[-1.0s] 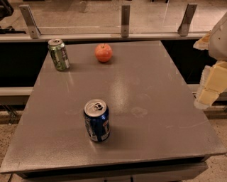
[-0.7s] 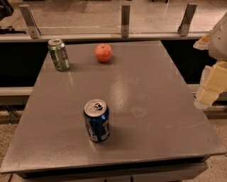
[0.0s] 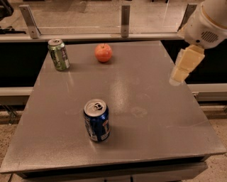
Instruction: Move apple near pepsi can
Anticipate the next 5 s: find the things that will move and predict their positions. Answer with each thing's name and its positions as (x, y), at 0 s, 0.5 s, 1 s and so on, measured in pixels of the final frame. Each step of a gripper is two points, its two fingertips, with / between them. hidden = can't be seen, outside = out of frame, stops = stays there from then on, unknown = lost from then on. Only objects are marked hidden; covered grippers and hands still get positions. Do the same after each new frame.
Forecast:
red apple: (104, 53) (104, 53) (104, 53) (104, 53) (104, 53) (104, 53) (104, 53) (105, 53) (109, 53) (114, 57) (119, 65)
robot gripper: (173, 83)/(178, 33) (149, 74)/(156, 35) (124, 64)/(134, 37) (114, 63)/(124, 37) (104, 61)/(114, 37) (99, 61)/(108, 39) (96, 61)/(103, 44) (100, 60)/(103, 47) (105, 60)/(107, 47) (111, 66)/(111, 50) (117, 75)/(115, 58)

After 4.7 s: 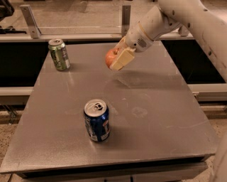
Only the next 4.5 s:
red apple: (116, 59) (120, 68) (122, 79) (122, 90) (120, 97) (120, 102) (121, 106) (122, 109) (122, 111) (122, 112)
robot gripper: (113, 69)/(112, 52) (119, 78)/(116, 60) (122, 90)/(117, 70) (122, 103)/(116, 80) (121, 110)/(114, 86) (120, 115)/(114, 91) (121, 119)/(115, 94) (124, 124)/(116, 94) (130, 129)/(118, 88) (134, 132)/(119, 84)

